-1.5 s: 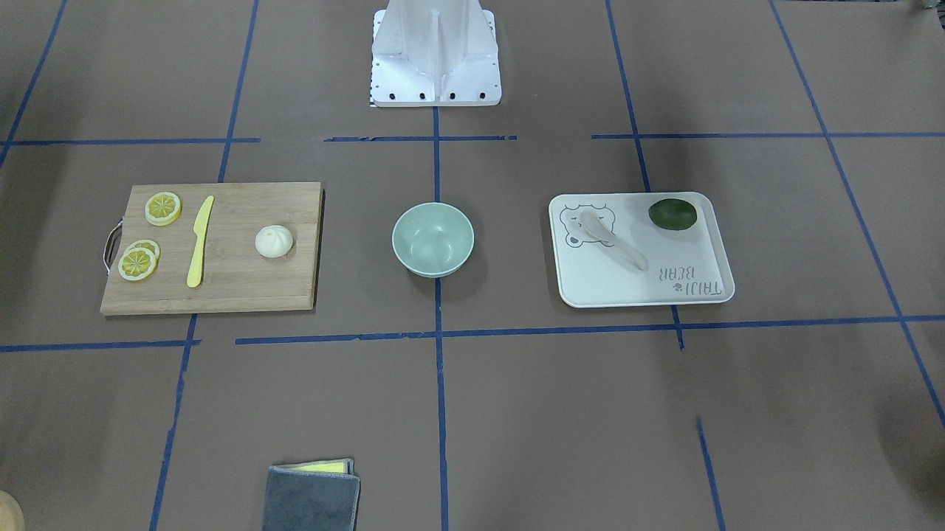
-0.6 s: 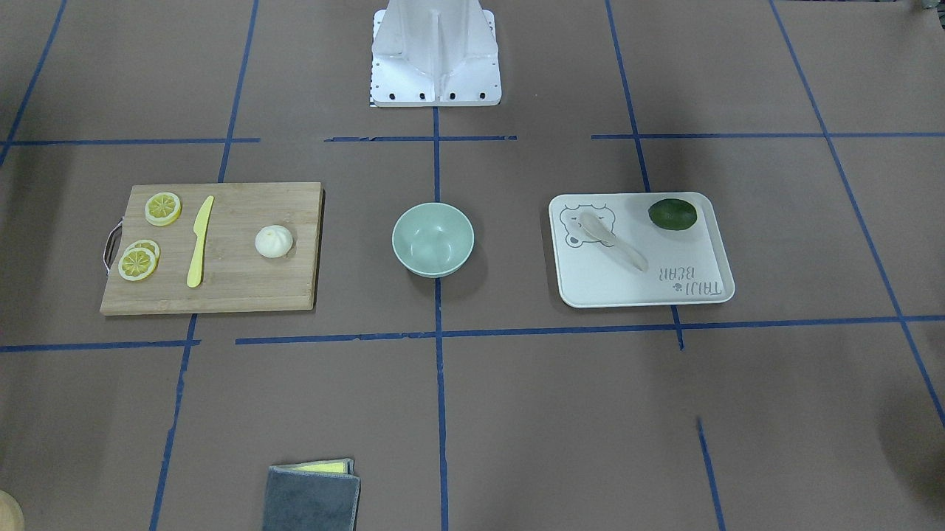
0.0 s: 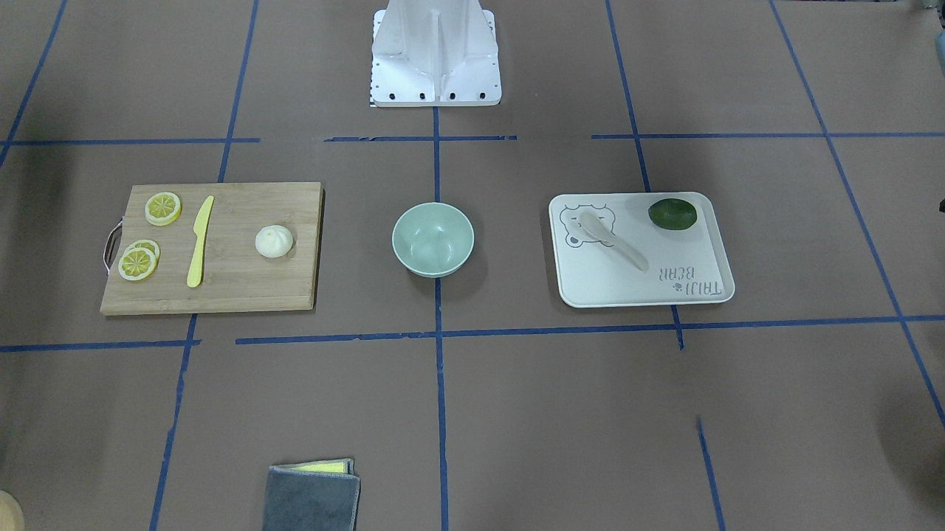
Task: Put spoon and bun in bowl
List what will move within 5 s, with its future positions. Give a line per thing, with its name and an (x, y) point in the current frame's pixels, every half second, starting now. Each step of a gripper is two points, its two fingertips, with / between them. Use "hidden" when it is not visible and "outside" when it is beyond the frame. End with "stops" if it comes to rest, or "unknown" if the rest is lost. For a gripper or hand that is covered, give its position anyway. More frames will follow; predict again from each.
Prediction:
white spoon: (611, 239) (611, 239) (611, 239) (611, 239) (611, 239) (611, 239) (611, 240) (608, 240) (575, 239) (540, 238) (499, 238)
robot's left gripper: outside (935, 274)/(863, 237) (768, 260)/(708, 231) (661, 244)/(617, 248) (627, 241)/(602, 256) (637, 247)/(614, 263) (635, 254)/(618, 266) (626, 260)/(624, 262) (597, 258)/(594, 259) (543, 263)/(541, 264) (491, 259)/(488, 261)

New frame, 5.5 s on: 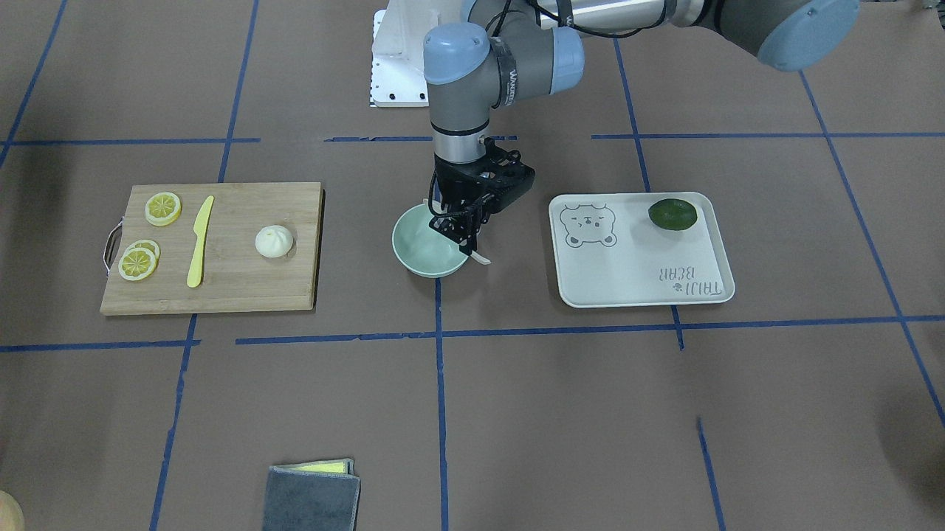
white round bun: (273, 240) (273, 240) (273, 240) (273, 240) (273, 240) (273, 240) (273, 240) (273, 240) (273, 240) (281, 240) (335, 237)
robot's left gripper: (469, 252)/(466, 254) (476, 242)/(454, 257) (523, 206)/(470, 217) (655, 212)/(590, 206) (929, 254)/(848, 233) outside outside stops
robot's right gripper: outside outside outside outside (133, 213)/(69, 234) (212, 214)/(152, 228) (247, 224)/(189, 233) (292, 228)/(240, 238) (296, 234)/(251, 243) (284, 240)/(263, 244) (297, 239)/(292, 240)

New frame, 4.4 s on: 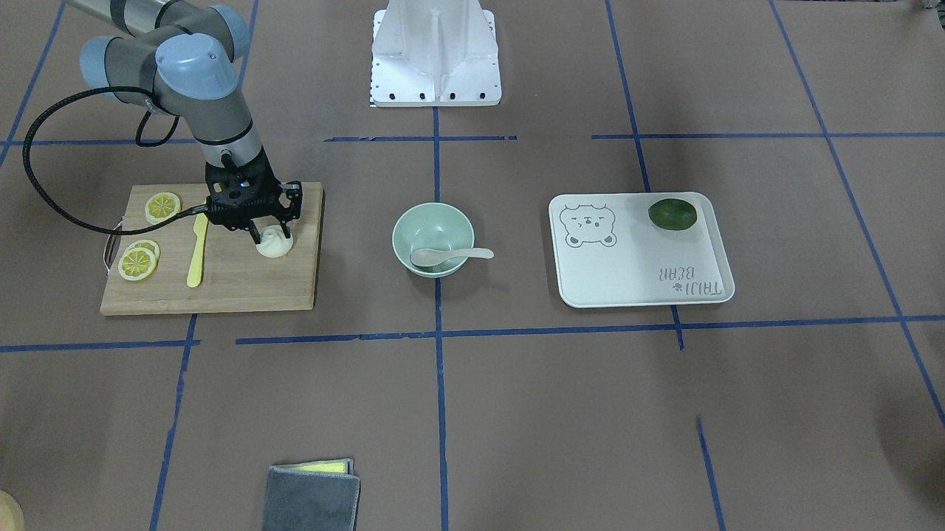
white round bun: (273, 240) (327, 238) (380, 235) (413, 239) (427, 235) (434, 228) stops
robot's right gripper: (286, 239)/(260, 244) (289, 240)/(284, 241) (372, 232)/(367, 233) (427, 238)/(421, 238) (444, 237)/(401, 239) (384, 248)/(324, 258) (164, 267)/(92, 293) outside outside outside outside

